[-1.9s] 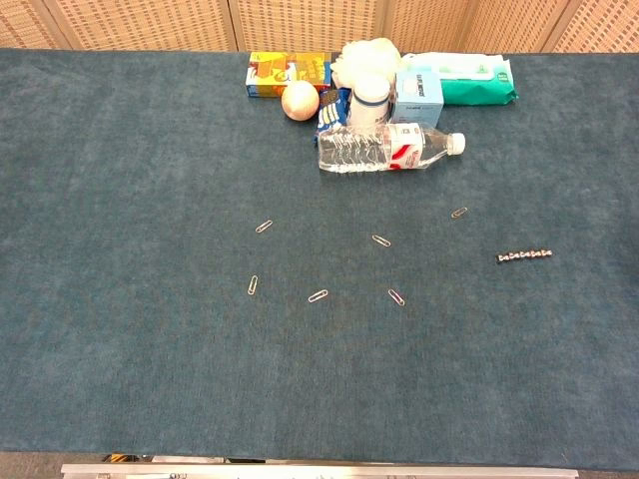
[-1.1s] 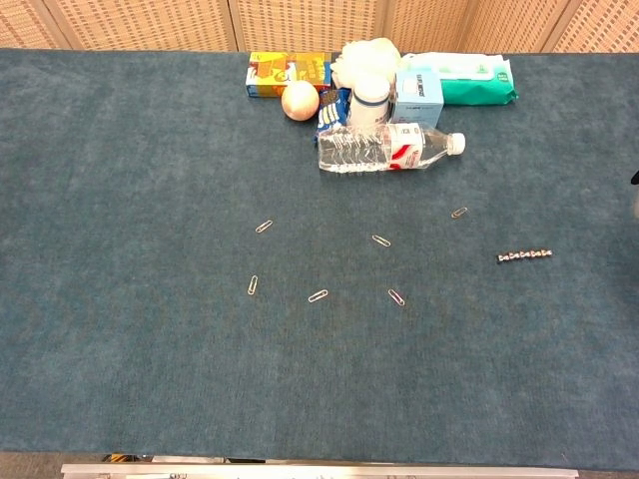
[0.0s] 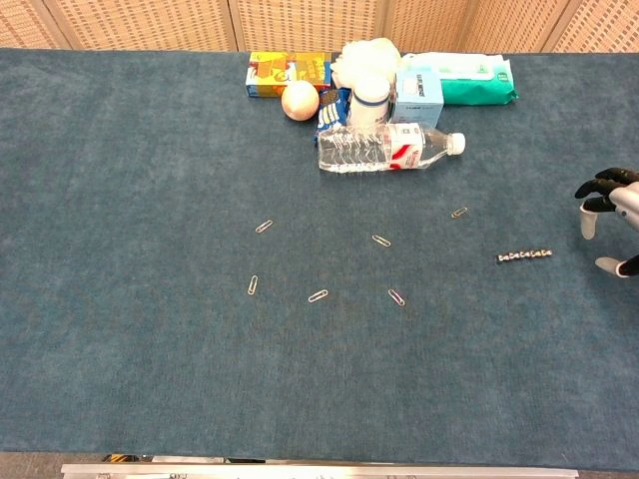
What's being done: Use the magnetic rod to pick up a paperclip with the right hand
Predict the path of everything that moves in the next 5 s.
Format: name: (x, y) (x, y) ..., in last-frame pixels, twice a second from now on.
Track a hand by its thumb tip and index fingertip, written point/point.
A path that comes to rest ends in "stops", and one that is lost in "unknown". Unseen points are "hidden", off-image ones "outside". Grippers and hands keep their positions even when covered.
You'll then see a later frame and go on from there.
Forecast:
silver beaded magnetic rod: (525, 255) (525, 255) (525, 255) (525, 255) (525, 255) (524, 255) (524, 255) (525, 255) (523, 249) (517, 237) (512, 221)
right robot hand: (598, 261)/(588, 237) (574, 258)/(563, 236) (561, 259)/(550, 237) (552, 261)/(541, 239) (547, 262)/(537, 244) (542, 257)/(535, 244) (541, 259)/(534, 246) (541, 259)/(536, 247) (542, 252)/(537, 240) (537, 240)/(532, 228) (531, 223)/(527, 211)

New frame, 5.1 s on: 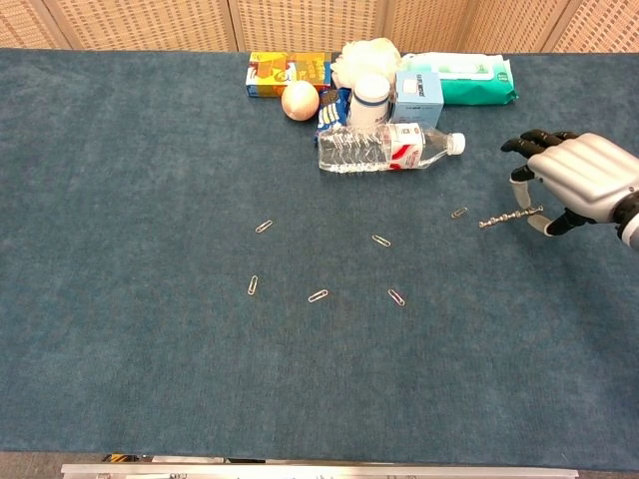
silver beaded magnetic rod: (511, 217) (498, 204) (488, 204) (475, 200) (445, 199) (419, 211) (409, 224) (407, 229) (443, 214) (508, 214) (550, 238)
metal paperclip: (459, 213) (459, 213) (460, 212) (449, 207) (419, 206) (394, 219) (386, 231) (385, 236) (418, 220) (479, 218) (521, 242)
metal paperclip: (381, 241) (381, 241) (381, 241) (381, 241) (381, 241) (381, 241) (381, 241) (381, 240) (413, 223) (474, 221) (518, 245)
right robot hand: (530, 219)/(526, 207) (517, 205)/(512, 194) (507, 205)/(502, 194) (494, 201)/(488, 190) (463, 199)/(456, 188) (437, 210)/(429, 200) (426, 222)/(417, 213) (423, 228)/(415, 218) (460, 214)/(454, 204) (528, 217)/(521, 205) (569, 234)/(548, 197)

